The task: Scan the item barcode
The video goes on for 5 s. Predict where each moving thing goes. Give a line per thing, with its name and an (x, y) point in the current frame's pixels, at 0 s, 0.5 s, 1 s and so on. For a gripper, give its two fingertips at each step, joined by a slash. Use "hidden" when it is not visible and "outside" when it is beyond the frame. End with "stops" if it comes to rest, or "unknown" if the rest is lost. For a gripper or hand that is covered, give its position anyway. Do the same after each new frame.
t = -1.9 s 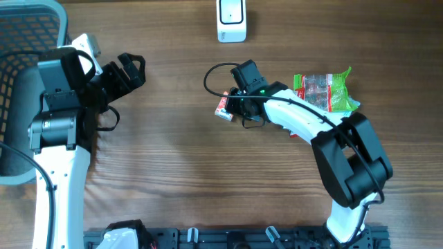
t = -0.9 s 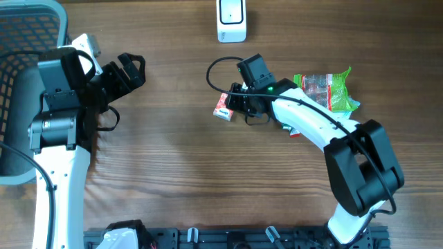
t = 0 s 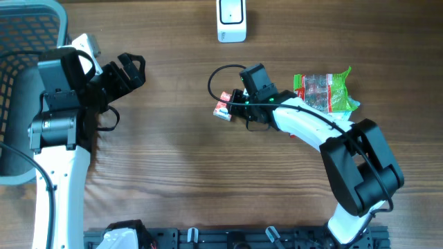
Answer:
small red and white packet: (225, 107) (225, 107) (226, 107) (243, 96) hidden hidden hidden hidden hidden hidden (305, 57)
robot's right gripper: (228, 105)/(235, 108) (230, 108)/(236, 110) (232, 109)/(235, 111) (248, 97)/(249, 97) (289, 65)/(290, 65) outside outside (233, 12)/(233, 11) (238, 7)/(239, 6) (253, 10)/(253, 9) (309, 46)/(310, 46)

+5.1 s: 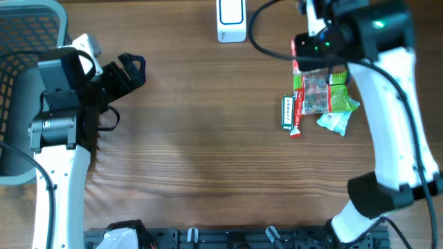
small red and white packet: (305, 57) (302, 105) stops
robot's right gripper: (308, 59)/(309, 59) (303, 100)/(309, 100) (283, 91)/(318, 87) (276, 68)/(310, 64) (274, 60)/(308, 55) (289, 37)/(331, 33) (340, 51)/(399, 43) (377, 120)/(442, 119) (354, 128)/(413, 123) (325, 123)/(369, 116) (313, 128)/(350, 124)

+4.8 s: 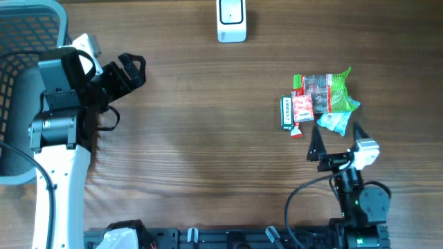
robot's left gripper: (112, 77)/(143, 61) (112, 77)/(143, 61) (112, 77)/(143, 61) (110, 77)/(141, 62) (74, 112)/(119, 111) (75, 196)/(121, 198) (66, 155)/(114, 162) (88, 122)/(131, 131) (112, 127)/(145, 125) (114, 132)/(150, 130) (114, 131)/(151, 131)

